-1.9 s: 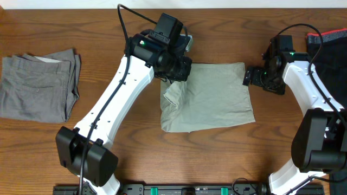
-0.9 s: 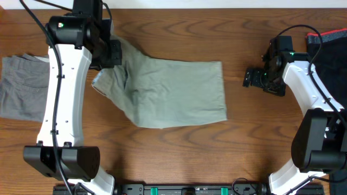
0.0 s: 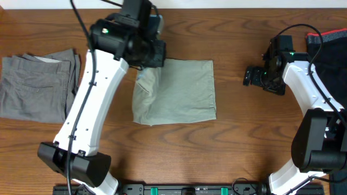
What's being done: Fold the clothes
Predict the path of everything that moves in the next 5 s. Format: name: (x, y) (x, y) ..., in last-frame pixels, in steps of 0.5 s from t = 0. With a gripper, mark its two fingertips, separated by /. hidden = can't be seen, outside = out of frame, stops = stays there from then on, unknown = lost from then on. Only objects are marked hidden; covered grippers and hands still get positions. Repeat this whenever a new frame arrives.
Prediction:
khaki shorts: (172, 92) (180, 93) (188, 95) (194, 96) (194, 95) (194, 94) (194, 94) (194, 94) (194, 94) (194, 94) (196, 93)
robot's left gripper: (159, 59)/(160, 59) (174, 62)/(175, 62) (188, 64)/(189, 64) (200, 74)/(202, 75) (211, 75)/(215, 76) (204, 74)/(212, 76) (139, 69)/(163, 65) (129, 70)/(155, 65) stops
robot's right gripper: (244, 82)/(268, 89) (243, 82)/(267, 89) (243, 80)/(266, 87) (243, 80)/(267, 87) (247, 80)/(270, 88) (241, 78)/(263, 85) (214, 82)/(233, 87) (211, 90)/(231, 94) (210, 95)/(226, 99) (216, 96)/(219, 96) (220, 93)/(220, 93)

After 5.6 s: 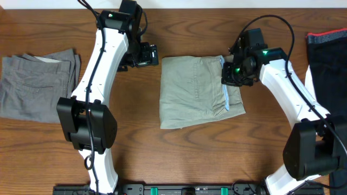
khaki shorts: (199, 91) (212, 84) (224, 80) (237, 77) (250, 75) (262, 72) stops
robot's left gripper: (128, 69)/(154, 65) (128, 70)/(154, 65) (128, 69)/(154, 65) (127, 69)/(153, 65) (127, 69)/(153, 65) (127, 70)/(153, 65) (128, 70)/(154, 65) (176, 78)/(196, 75) (211, 82)/(230, 82) (224, 90)/(242, 89) (233, 93)/(244, 94)
robot's right gripper: (223, 80)/(223, 80) (234, 68)/(234, 68) (245, 60)/(245, 60) (243, 57)/(243, 57) (269, 49)/(269, 49) (298, 51)/(309, 53) (283, 58)/(309, 62) (270, 54)/(296, 61) (267, 54)/(292, 61) stops

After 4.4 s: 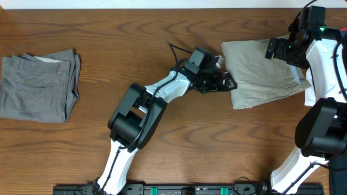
khaki shorts: (264, 72) (262, 73) (261, 73) (227, 69) (183, 61) (183, 62) (184, 62) (185, 62) (191, 61) (198, 59) (202, 58)
robot's left gripper: (220, 89)/(238, 87) (231, 93)/(247, 93) (234, 95)/(234, 95) (183, 81)/(183, 81) (154, 84)/(165, 78) (143, 87)/(163, 79) (142, 87)/(162, 80) (141, 87)/(161, 80) (140, 87)/(160, 80) (147, 81)/(166, 75) (167, 74)/(185, 65)
robot's right gripper: (267, 54)/(292, 62) (267, 56)/(292, 63) (266, 57)/(292, 65) (259, 57)/(284, 64) (228, 53)/(249, 57) (199, 50)/(217, 52) (204, 65)/(210, 66) (212, 60)/(212, 60) (227, 52)/(229, 52) (227, 52)/(253, 53) (221, 43)/(246, 46)

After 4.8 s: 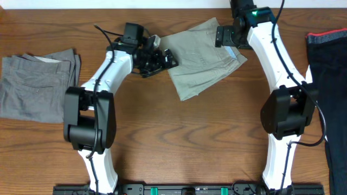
khaki shorts: (202, 58) (203, 58) (205, 58) (198, 57) (165, 53) (119, 44) (86, 46) (67, 51) (58, 54) (53, 59) (50, 70)
robot's left gripper: (161, 71)/(179, 64) (168, 75)/(185, 64) (174, 67)/(184, 61) (174, 63)/(175, 63) (137, 61)/(137, 60) (97, 44)/(97, 44) (64, 45)/(64, 44) (46, 50)/(46, 49) (39, 44)/(39, 44) (34, 49)/(35, 48) (26, 79)/(27, 77)
robot's right gripper: (220, 43)/(246, 45) (220, 44)/(245, 47) (220, 45)/(245, 47) (222, 48)/(247, 49) (223, 48)/(249, 49) (223, 50)/(249, 51) (224, 52)/(249, 54) (224, 53)/(250, 54) stops

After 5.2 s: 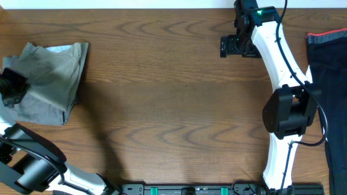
khaki shorts: (49, 75) (52, 77) (52, 79) (52, 79) (51, 79) (46, 80) (44, 82) stops
robot's left gripper: (26, 90)/(29, 85) (18, 104)/(27, 85) (28, 114)/(34, 93) (26, 113)/(29, 93) (28, 101)/(29, 97) (12, 91)/(13, 88) (1, 99)/(4, 89) (17, 101)/(20, 88) (35, 102)/(38, 88) (48, 112)/(51, 98) (27, 97)/(31, 82)

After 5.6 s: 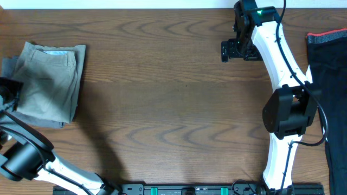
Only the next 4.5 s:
robot's left gripper: (15, 101)/(19, 87) (4, 112)/(9, 97) (4, 85)/(10, 71) (19, 53)/(19, 53) (31, 70)/(31, 69) (13, 66)/(14, 65) (9, 77)/(12, 74) (19, 104)/(23, 99) (8, 102)/(12, 96) (23, 94)/(27, 89)

